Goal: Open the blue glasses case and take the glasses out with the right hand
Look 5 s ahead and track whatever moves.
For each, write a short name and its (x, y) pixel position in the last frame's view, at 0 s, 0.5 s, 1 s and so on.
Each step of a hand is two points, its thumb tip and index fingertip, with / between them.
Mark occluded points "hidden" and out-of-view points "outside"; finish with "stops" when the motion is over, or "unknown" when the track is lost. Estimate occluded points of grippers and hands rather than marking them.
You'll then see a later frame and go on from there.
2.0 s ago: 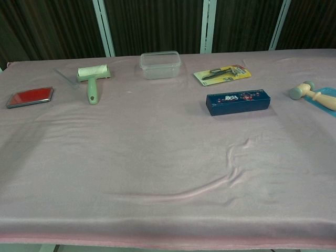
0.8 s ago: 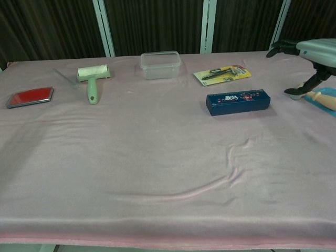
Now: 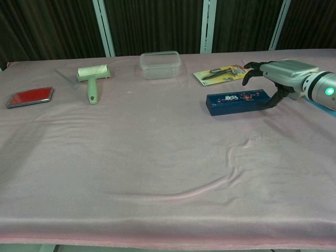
blue glasses case: (238, 102) (238, 102) (238, 102) (240, 103) (240, 102) (238, 99) (236, 99) (236, 100) (235, 100) (228, 103) (218, 110)
right robot hand: (258, 104)/(243, 85) (254, 103)/(244, 90) (255, 103)/(246, 93) (257, 99)/(248, 93) (247, 86)/(240, 83) (235, 81)/(229, 76) (240, 80)/(226, 66) (239, 109)/(222, 97) (229, 111)/(216, 101) (223, 118)/(211, 108) (227, 133)/(213, 121)

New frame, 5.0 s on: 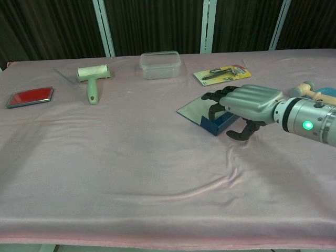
blue glasses case: (218, 110) (230, 123) (247, 126) (258, 123) (261, 119) stops
wire-frame glasses: hidden (243, 119) (253, 117) (257, 112) (255, 108) stops
right robot hand: (227, 133)/(213, 121) (276, 146)/(257, 133) (296, 135)/(278, 126) (289, 117)/(276, 113) (272, 101)/(263, 95) (267, 91)/(258, 83) (261, 98)/(253, 94) (262, 99)/(255, 97) (263, 101)/(257, 97) (261, 102)/(256, 98) (259, 101)/(255, 97)

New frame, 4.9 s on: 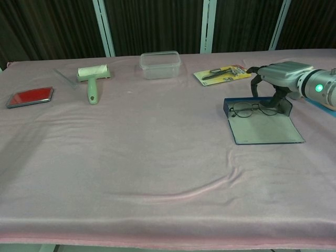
blue glasses case: (262, 121) (261, 114) (260, 122) (259, 117) (259, 111) (260, 109) (260, 107) (259, 108) (262, 111) (266, 112) (267, 109)
wire-frame glasses: (256, 109) (253, 102) (251, 110) (250, 105) (248, 101) (247, 99) (249, 96) (248, 98) (254, 129) (258, 155) (258, 156)
right robot hand: (260, 102)/(256, 98) (256, 94)/(252, 90) (256, 102)/(251, 98) (254, 96)/(250, 92) (253, 90)/(249, 86) (254, 88)/(250, 82) (256, 85)/(252, 77) (255, 85)/(250, 77) (258, 88)/(254, 80) (264, 87)/(260, 81) (268, 86)/(263, 78)

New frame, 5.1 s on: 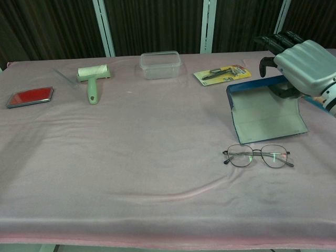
blue glasses case: (267, 109) (277, 123) stops
right robot hand: (269, 86)/(263, 77) (282, 109)/(262, 74) (275, 110)/(254, 69) (253, 135)/(248, 119) (265, 141)/(265, 135) (266, 150)/(263, 143) (262, 152)/(260, 147) (260, 151)/(259, 146) (259, 152)/(258, 148) (257, 151)/(256, 149) (257, 150)/(257, 148)

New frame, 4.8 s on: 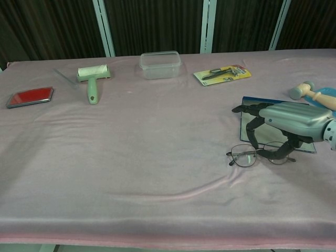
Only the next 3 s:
wire-frame glasses: (260, 154) (259, 153) (210, 144) (168, 137) (155, 135) (159, 133) (160, 133)
right robot hand: (257, 151)/(257, 149) (256, 149)/(257, 148) (208, 140)/(209, 139) (165, 133)/(166, 132) (151, 132)/(148, 123) (188, 109)/(171, 77) outside

